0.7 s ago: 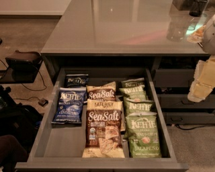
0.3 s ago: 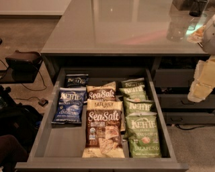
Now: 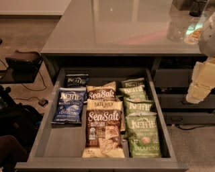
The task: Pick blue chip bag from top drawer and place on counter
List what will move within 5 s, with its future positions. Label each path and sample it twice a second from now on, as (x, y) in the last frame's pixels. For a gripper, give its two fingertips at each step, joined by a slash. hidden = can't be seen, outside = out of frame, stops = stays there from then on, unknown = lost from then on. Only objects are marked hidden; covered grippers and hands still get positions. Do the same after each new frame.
robot gripper: (185, 41)/(190, 101) (158, 57)/(171, 113) (133, 70)/(146, 119) (119, 73)/(127, 117) (106, 75)/(111, 116) (95, 76)/(97, 115) (87, 78)/(86, 116) (80, 80)/(77, 118) (73, 82)/(69, 120) (72, 86)/(65, 121) (73, 90)/(64, 123)

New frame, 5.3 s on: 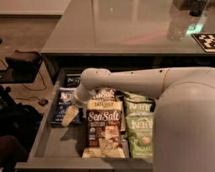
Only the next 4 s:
blue chip bag: (70, 105) (69, 106) (69, 106) (68, 108) (68, 110) (66, 103) (64, 97) (84, 85) (100, 75)
robot gripper: (74, 93)/(64, 125) (73, 97)/(62, 126) (72, 100)/(62, 125) (70, 104)/(63, 122) (68, 108)/(63, 120) (66, 102)/(62, 116) (64, 95)/(60, 112) (84, 83)/(81, 100) (101, 72)/(99, 91)

